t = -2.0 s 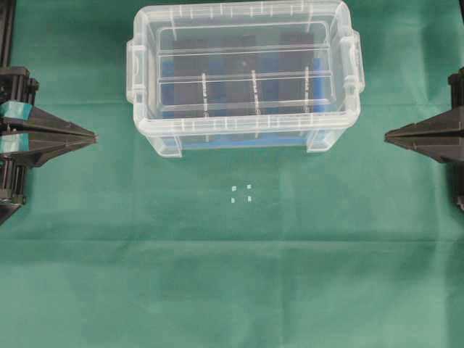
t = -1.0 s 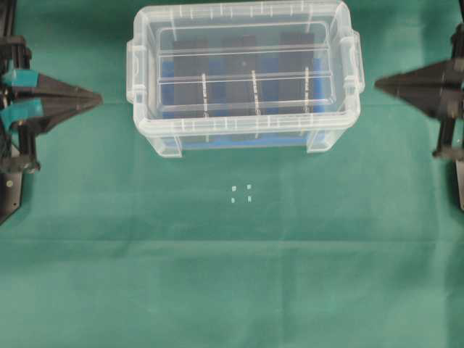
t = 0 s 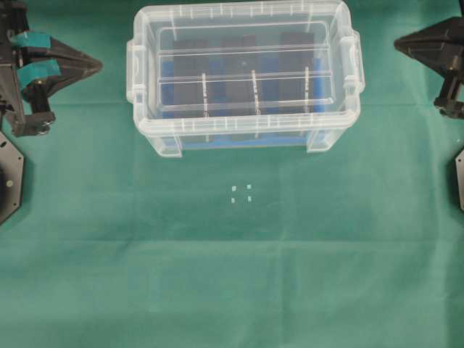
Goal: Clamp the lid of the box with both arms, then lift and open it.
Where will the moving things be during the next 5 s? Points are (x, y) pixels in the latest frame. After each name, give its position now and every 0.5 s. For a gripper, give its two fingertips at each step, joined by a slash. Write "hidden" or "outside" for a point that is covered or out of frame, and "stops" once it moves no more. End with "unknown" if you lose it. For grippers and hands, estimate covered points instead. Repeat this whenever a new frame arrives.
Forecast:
robot's left gripper: (100, 56)/(100, 56) (81, 69)/(81, 69) (92, 78)/(92, 78) (99, 91)/(99, 91) (101, 88)/(101, 88) (93, 90)/(93, 90) (86, 91)/(86, 91) (104, 77)/(104, 77) (129, 67)/(129, 67) (132, 68)/(132, 68) (134, 68)/(134, 68)
robot's right gripper: (403, 38)/(404, 35) (417, 51)/(418, 49) (408, 54)/(409, 52) (395, 72)/(396, 70) (393, 71)/(394, 69) (393, 70)/(393, 67) (393, 70)/(393, 68) (386, 69)/(387, 67) (358, 62)/(358, 60) stops

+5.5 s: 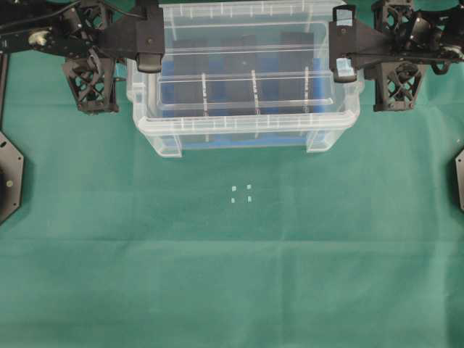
clear plastic lid: (245, 66) (244, 62) (245, 59) (246, 52) (250, 49) (252, 63) (253, 99) (247, 153) (245, 191) (244, 210) (242, 214)
robot's left gripper: (135, 67)/(135, 67) (133, 61)/(133, 61) (131, 59)/(131, 59) (128, 55)/(128, 55) (131, 51)/(131, 51) (132, 64)/(132, 64) (135, 100)/(135, 100) (125, 160)/(125, 160) (121, 197)/(121, 197) (123, 208)/(123, 208) (124, 209)/(124, 209)
robot's right gripper: (357, 61)/(358, 59) (357, 55)/(357, 52) (361, 45)/(362, 42) (363, 37)/(363, 35) (370, 35)/(370, 32) (370, 47)/(370, 44) (372, 78)/(373, 75) (366, 126)/(366, 123) (366, 174)/(366, 172) (363, 189)/(363, 187) (356, 194)/(356, 192)

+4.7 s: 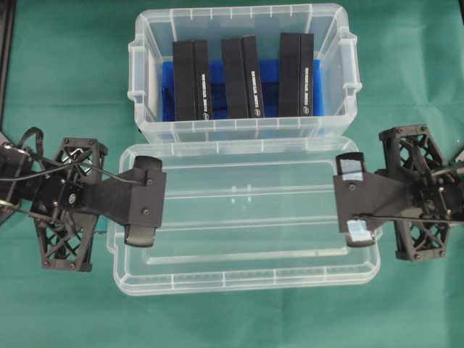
clear plastic lid: (244, 212) (241, 216) (242, 224) (241, 228) stops
robot's left gripper: (124, 209)/(124, 209) (125, 211)/(125, 211) (137, 221)/(137, 221) (139, 224)/(139, 224) (114, 231)/(114, 231) (102, 232)/(102, 232) (112, 265)/(112, 265) (114, 271)/(114, 271) (148, 207)/(148, 207) (141, 96)/(141, 96) (129, 85)/(129, 85)
robot's right gripper: (362, 191)/(362, 188) (352, 196)/(352, 194) (345, 207)/(346, 205) (342, 212)/(342, 210) (368, 212)/(368, 210) (389, 206)/(389, 204) (368, 229)/(368, 227) (364, 238)/(364, 236) (359, 138)/(360, 134) (370, 35)/(371, 31) (369, 38)/(369, 35)

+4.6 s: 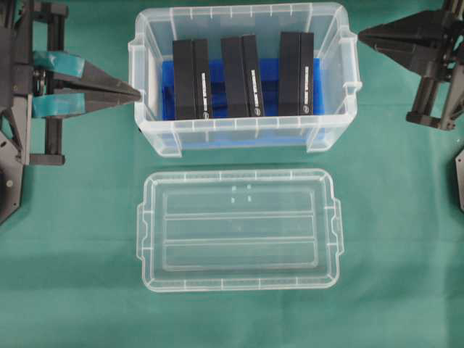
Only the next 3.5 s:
robot's right gripper: (368, 30)/(369, 27) (366, 45)/(367, 42) (358, 59)/(359, 57) (353, 72)/(353, 70) (352, 74)/(353, 71) (352, 74)/(353, 71) (351, 79)/(352, 76) (351, 80)/(351, 78)

